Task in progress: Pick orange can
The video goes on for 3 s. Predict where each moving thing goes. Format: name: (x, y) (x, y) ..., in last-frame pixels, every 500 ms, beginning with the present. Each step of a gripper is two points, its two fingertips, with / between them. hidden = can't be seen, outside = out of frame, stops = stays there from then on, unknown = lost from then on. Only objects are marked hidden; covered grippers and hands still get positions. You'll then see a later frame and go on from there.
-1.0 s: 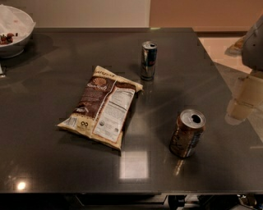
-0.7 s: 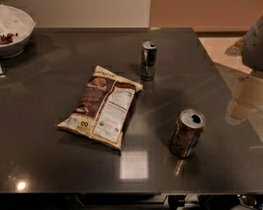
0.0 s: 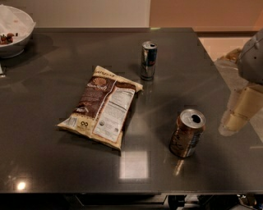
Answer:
orange can: (187, 133) (187, 133) (187, 133) (187, 133) (187, 133) (187, 130) (187, 120)
robot gripper: (215, 63)/(224, 132) (203, 72)/(216, 142) (191, 82)/(208, 152) (183, 90)/(202, 159) (179, 103)/(193, 152) (177, 110)/(185, 139) (176, 100)/(185, 128)

